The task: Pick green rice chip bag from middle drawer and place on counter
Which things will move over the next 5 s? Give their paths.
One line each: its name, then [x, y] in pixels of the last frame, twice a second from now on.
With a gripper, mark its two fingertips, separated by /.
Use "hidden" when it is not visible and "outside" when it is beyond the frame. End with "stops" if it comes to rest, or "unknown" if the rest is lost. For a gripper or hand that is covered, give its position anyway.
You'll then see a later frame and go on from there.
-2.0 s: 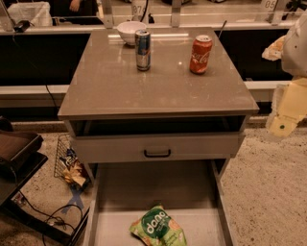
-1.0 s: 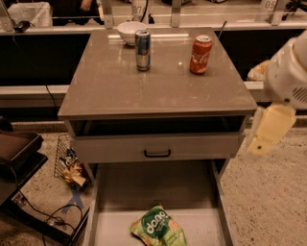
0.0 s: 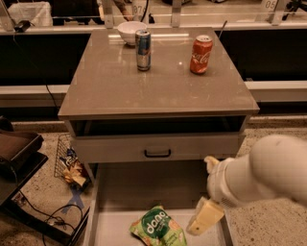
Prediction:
robot gripper: [189, 233]/[205, 159] [172, 242]/[192, 174] [171, 236]/[194, 170] [175, 239]/[198, 175] [179, 240]/[201, 182] [183, 241]/[205, 189] [187, 241]/[210, 196] [171, 243]/[194, 202] [155, 244]/[178, 209] [146, 244]/[166, 216] [150, 244]/[162, 223]

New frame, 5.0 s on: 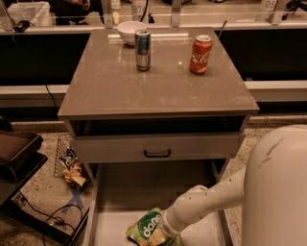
green rice chip bag: [155, 233] [154, 234] [153, 235] [154, 234] [153, 221] [157, 203] [173, 185] [181, 174] [178, 159] [172, 135] [160, 107]
robot gripper: [150, 244]/[162, 223] [151, 243]/[159, 229] [151, 242]/[155, 235] [151, 241]/[155, 235] [149, 226]/[153, 220] [152, 204]/[156, 199] [168, 184]/[172, 178] [177, 172]/[180, 167] [175, 157]/[178, 151] [169, 132]/[172, 126] [158, 105]/[160, 99]

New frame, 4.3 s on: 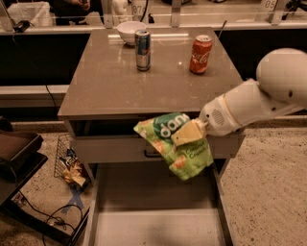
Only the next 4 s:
green rice chip bag: [176, 144] [164, 116] [152, 89] [140, 67] [125, 63] [118, 64] [117, 65] [119, 67] [130, 68]
blue and silver Red Bull can: [143, 50] [143, 50] [143, 50] [143, 50] [141, 49] [141, 49] [142, 49] [142, 49] [153, 45]
robot gripper: [173, 141]/[176, 135] [162, 114]/[164, 108] [150, 87]/[153, 82] [138, 66]/[141, 61] [123, 61]/[126, 57] [117, 63]/[120, 58] [110, 65]/[120, 57] [104, 66]/[123, 54] [100, 65]/[132, 47]

